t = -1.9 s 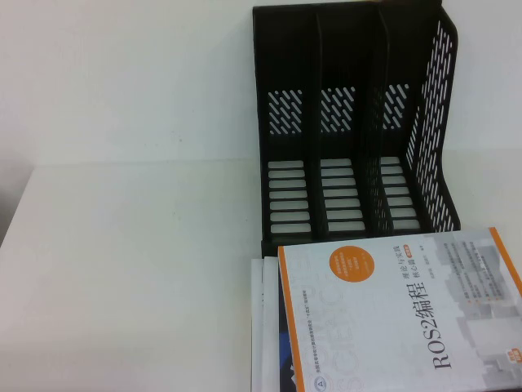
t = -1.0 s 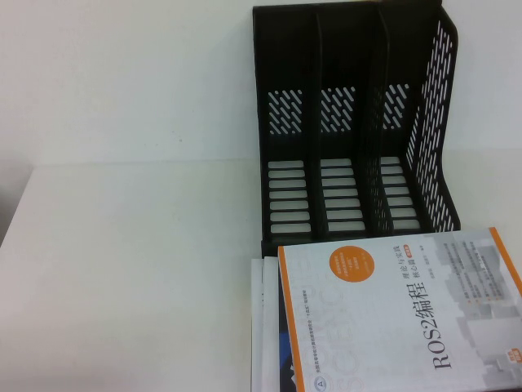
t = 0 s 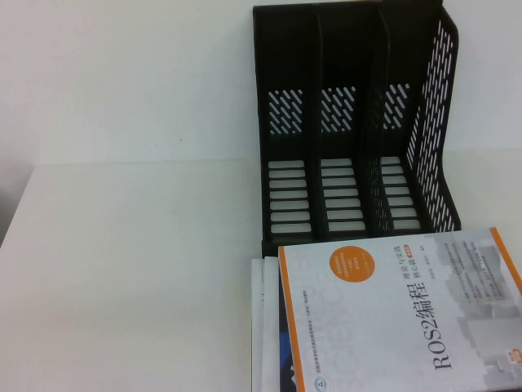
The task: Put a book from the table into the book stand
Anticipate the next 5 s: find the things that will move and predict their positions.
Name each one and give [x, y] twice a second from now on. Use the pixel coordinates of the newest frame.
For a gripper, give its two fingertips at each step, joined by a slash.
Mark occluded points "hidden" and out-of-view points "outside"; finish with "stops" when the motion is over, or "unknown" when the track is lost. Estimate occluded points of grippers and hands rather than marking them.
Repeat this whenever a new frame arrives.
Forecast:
white and orange ROS2 book: [405, 312] [405, 312] [405, 312] [393, 311] [362, 309] [360, 310] [351, 310] [328, 310] [326, 310] [312, 314] [305, 314]
robot's left gripper: outside outside [113, 357]/[113, 357] [136, 380]/[136, 380] [134, 376]/[134, 376] [138, 364]/[138, 364] [169, 289]/[169, 289] [199, 271]/[199, 271] [183, 308]/[199, 274] [188, 316]/[202, 281] [188, 318]/[203, 284]
robot's right gripper: outside outside outside outside [489, 295]/[489, 295] [495, 301]/[495, 301] [469, 316]/[469, 316] [450, 311]/[450, 311] [448, 310]/[448, 310] [435, 310]/[435, 310] [427, 304]/[427, 304]

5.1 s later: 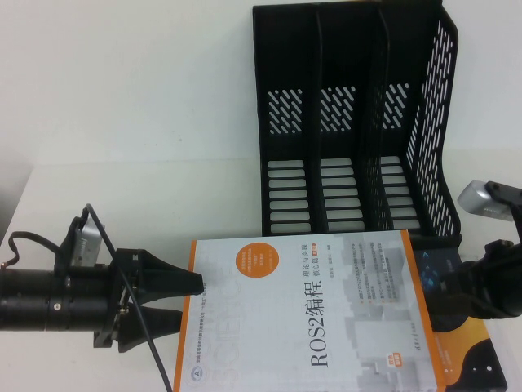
white and orange ROS2 book: [304, 314] [304, 314] [304, 314] [304, 314] [304, 314] [306, 312] [289, 259] [238, 117] [208, 36] [239, 82] [237, 98]
robot's left gripper: [188, 319]/[203, 285] [187, 324]/[203, 291] [189, 329]/[204, 295] [209, 333]/[222, 297] [246, 336]/[260, 303] [249, 333]/[256, 316] [242, 280]/[249, 269] [192, 75]/[198, 70] [157, 4]/outside [204, 38]/[211, 33] [203, 63]/[210, 59]

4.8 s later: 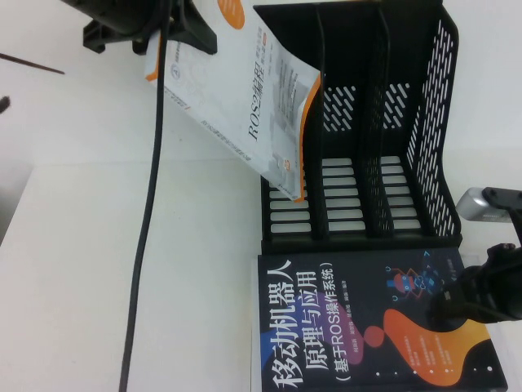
white and orange ROS2 book: [240, 90] [233, 111] [242, 105] [264, 120] [277, 128] stops
robot's left gripper: [199, 51]/[207, 46] [197, 73]/[204, 69] [210, 68]/[217, 64] [248, 104]/[255, 100] [238, 94]/[269, 85] outside [45, 80]/[45, 80] [69, 206]/[70, 206] [86, 277]/[87, 277] outside outside
robot's right gripper: [436, 308]/[436, 308] [436, 307]/[436, 307] [437, 303]/[437, 303] [438, 302]/[438, 302] [436, 304]/[436, 304] [486, 267]/[486, 267] outside outside outside stops

